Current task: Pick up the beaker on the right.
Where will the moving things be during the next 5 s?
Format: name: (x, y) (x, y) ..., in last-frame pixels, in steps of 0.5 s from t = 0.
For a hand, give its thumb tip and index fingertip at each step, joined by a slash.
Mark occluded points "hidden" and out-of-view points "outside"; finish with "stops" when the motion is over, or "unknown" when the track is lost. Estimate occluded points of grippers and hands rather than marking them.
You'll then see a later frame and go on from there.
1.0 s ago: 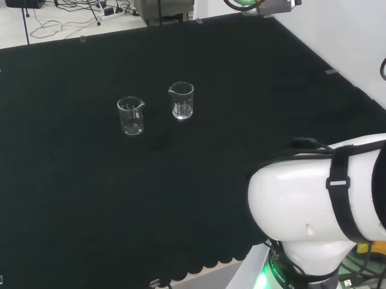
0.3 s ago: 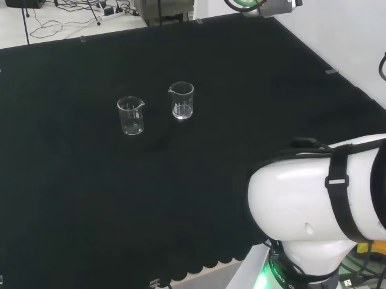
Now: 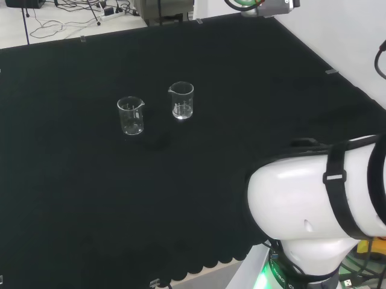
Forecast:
white and black robot hand: outside outside (198, 3)/(204, 0) (200, 22)/(213, 1) (218, 36)/(232, 7) (218, 51)/(232, 24) (208, 69)/(216, 46) (202, 82)/(206, 59) (199, 89)/(201, 65) (196, 94)/(195, 70) (192, 99)/(189, 74)

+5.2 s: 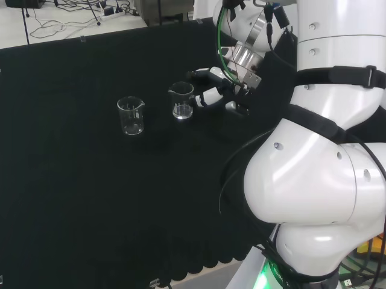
clear glass beaker: (182, 101) (182, 101) (182, 101) (182, 101) (182, 101) (181, 101) (181, 101) (181, 101) (181, 101) (182, 96) (184, 87)
white and black robot hand: (191, 101)/(187, 75) (186, 102)/(183, 76) (182, 104)/(180, 78) (181, 104)/(179, 79) (180, 105)/(179, 79) (178, 105)/(177, 80) (177, 105)/(176, 81) (175, 106)/(176, 83) (174, 107)/(175, 85) (174, 103)/(176, 82) (176, 95)/(176, 72)

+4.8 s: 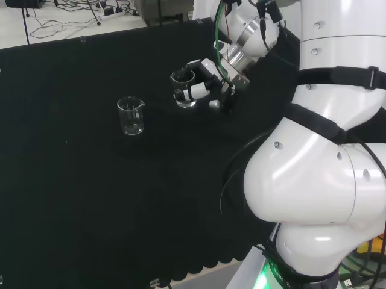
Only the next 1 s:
clear glass beaker: (184, 89) (185, 85) (180, 81)
white and black robot hand: (176, 96)/(177, 74) (177, 93)/(176, 70) (174, 89)/(171, 64)

